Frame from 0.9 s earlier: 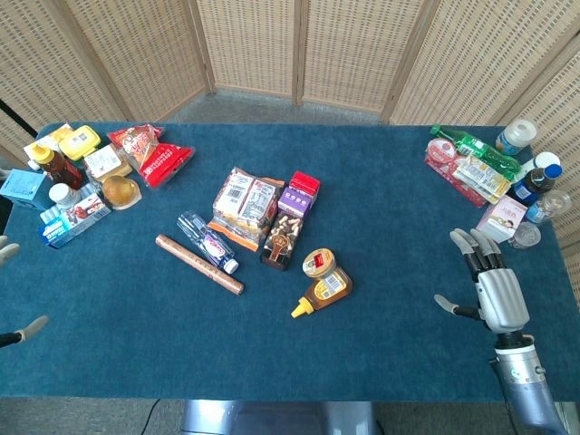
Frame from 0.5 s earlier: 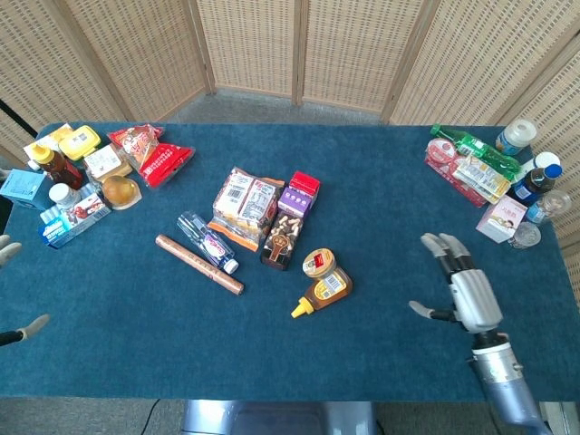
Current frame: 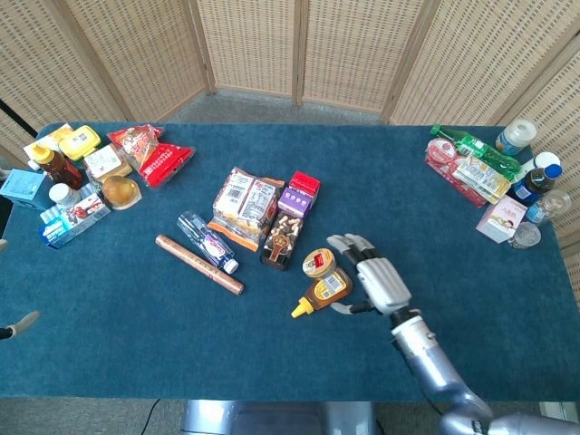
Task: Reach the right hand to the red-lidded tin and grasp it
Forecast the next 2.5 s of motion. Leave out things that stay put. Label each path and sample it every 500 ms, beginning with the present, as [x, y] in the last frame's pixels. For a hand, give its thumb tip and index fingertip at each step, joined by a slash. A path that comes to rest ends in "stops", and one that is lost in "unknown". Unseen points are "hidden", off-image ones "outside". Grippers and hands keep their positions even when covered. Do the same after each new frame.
small round tin with red-labelled lid: [320, 265] [320, 265] [320, 265] [321, 265] [329, 266] [334, 262]
right robot hand: [332, 304]/[328, 239] [312, 291]/[308, 230] [312, 288]/[308, 229] [314, 284]/[313, 231] [320, 282]/[322, 249] [326, 279]/[328, 245]

